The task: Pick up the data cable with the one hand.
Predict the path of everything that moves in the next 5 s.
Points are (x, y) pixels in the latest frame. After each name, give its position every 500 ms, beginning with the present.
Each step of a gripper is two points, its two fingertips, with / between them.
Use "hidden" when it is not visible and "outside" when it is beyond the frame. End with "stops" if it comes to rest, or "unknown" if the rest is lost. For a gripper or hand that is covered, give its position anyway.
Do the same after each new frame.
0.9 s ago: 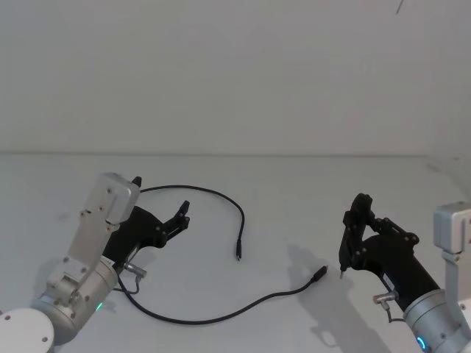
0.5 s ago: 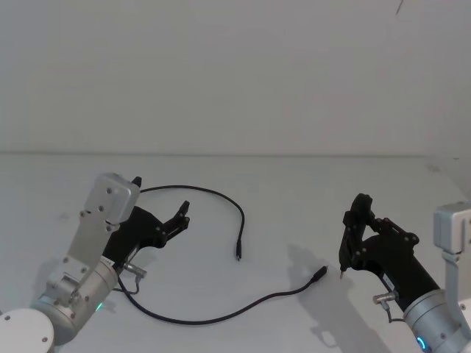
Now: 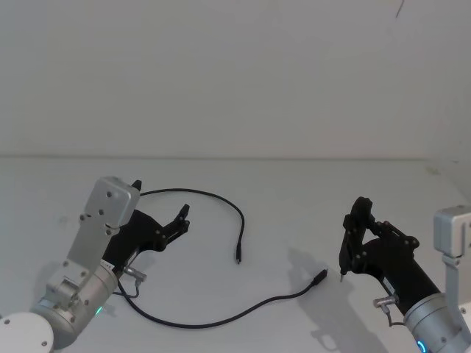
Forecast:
robot's left gripper: (141, 180)/(188, 205) (141, 180)/(188, 205) (142, 180)/(188, 205) (160, 182)/(203, 213) (196, 199)/(231, 237) (228, 232)/(259, 273) (245, 262)/(273, 302) (255, 275)/(280, 311) (263, 287)/(275, 304) (267, 295)/(269, 297) (267, 294)/(269, 297)

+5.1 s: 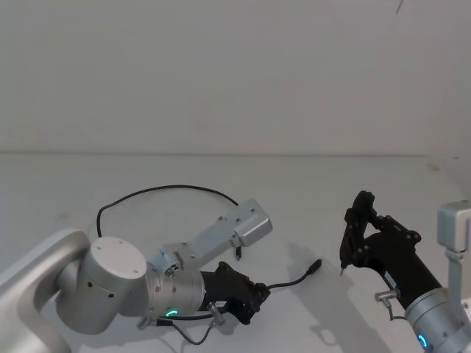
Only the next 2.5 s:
black test pen: (355, 229) (363, 203) (367, 188) (363, 188) (356, 193) (350, 198)
robot's left gripper: (267, 292)/(269, 295) (261, 282)/(263, 285) (259, 277)/(260, 280) stops
robot's right gripper: (352, 211)/(366, 208) (363, 184)/(378, 181) (369, 162)/(384, 160) (364, 166)/(377, 164) (356, 172)/(369, 171) (350, 176)/(362, 175)

